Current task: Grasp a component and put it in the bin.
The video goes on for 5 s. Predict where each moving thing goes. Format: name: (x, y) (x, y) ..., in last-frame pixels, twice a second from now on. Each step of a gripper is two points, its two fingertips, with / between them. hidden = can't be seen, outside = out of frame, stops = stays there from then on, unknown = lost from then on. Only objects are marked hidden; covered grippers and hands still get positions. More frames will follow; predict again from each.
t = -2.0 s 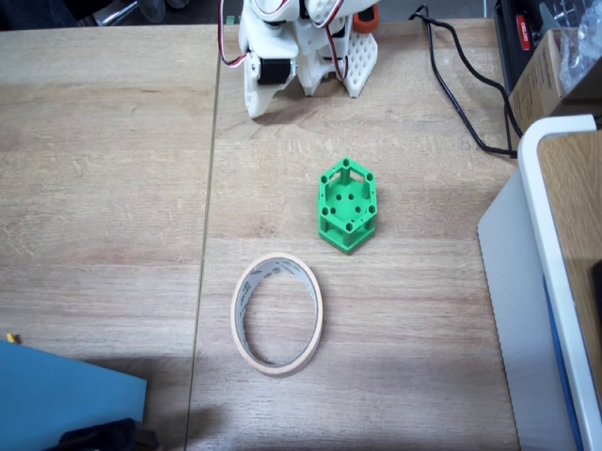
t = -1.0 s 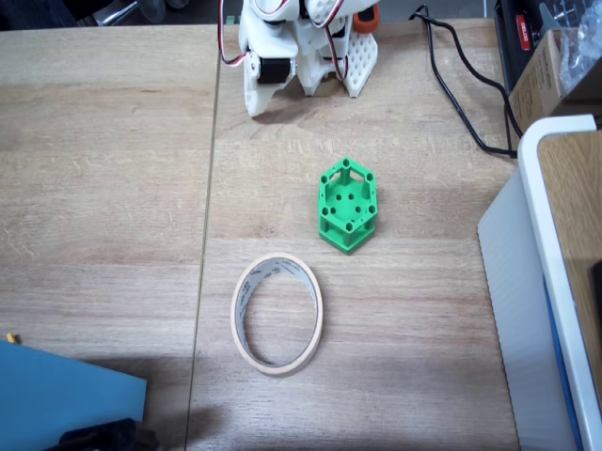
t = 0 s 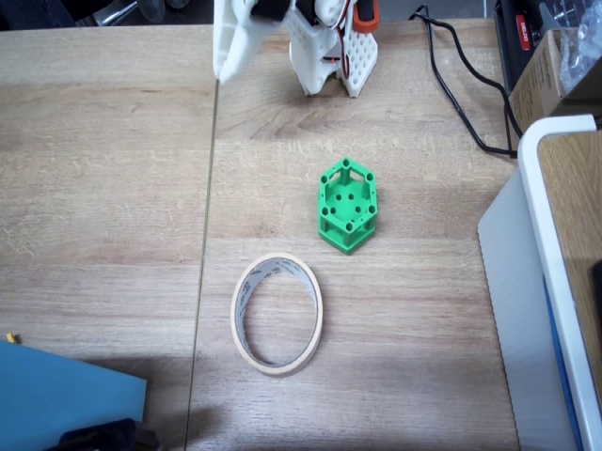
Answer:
gripper: (217, 102)/(217, 102) (230, 123)/(237, 129) (256, 149)/(278, 161) (283, 181)/(305, 193) (295, 189)/(317, 197) (298, 192)/(321, 194) (319, 197)/(342, 195) (322, 197)/(345, 195) (323, 195)/(344, 193) (323, 195)/(325, 195) (323, 198)/(324, 198)

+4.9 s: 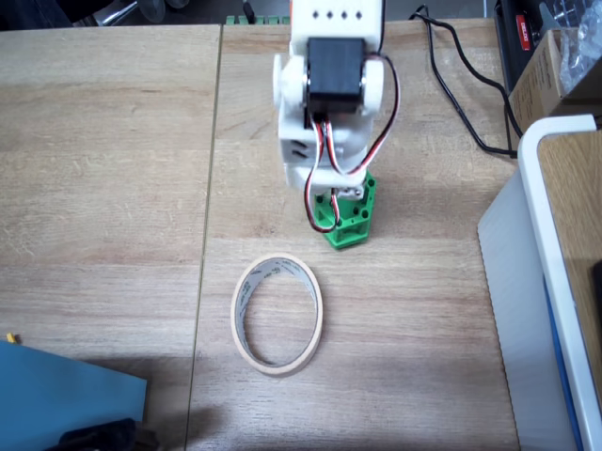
green hexagonal plastic component: (344, 205) (331, 207) (310, 193) (254, 242) (246, 261) (260, 275) (278, 296) (277, 315) (276, 315) (277, 311) (277, 309)
gripper: (323, 197)/(323, 197) (322, 193)/(322, 193) (297, 187)/(297, 187) (252, 221)/(252, 221) (245, 238)/(245, 238) (272, 249)/(273, 249) (282, 254)/(282, 254) (280, 276)/(280, 276) (280, 277)/(283, 277) (280, 278)/(298, 282) (214, 245)/(221, 247)

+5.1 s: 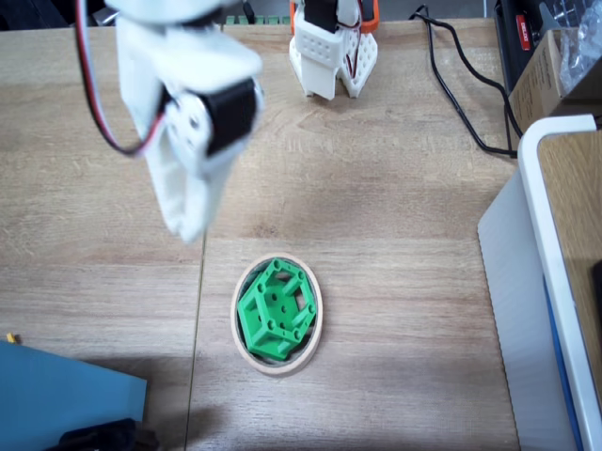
gripper: (195, 230)/(197, 231) (145, 133)/(146, 133) (217, 114)/(217, 114) (242, 125)/(242, 125) (254, 138)/(255, 138) (259, 139)/(259, 140) (260, 140)/(260, 140) stops

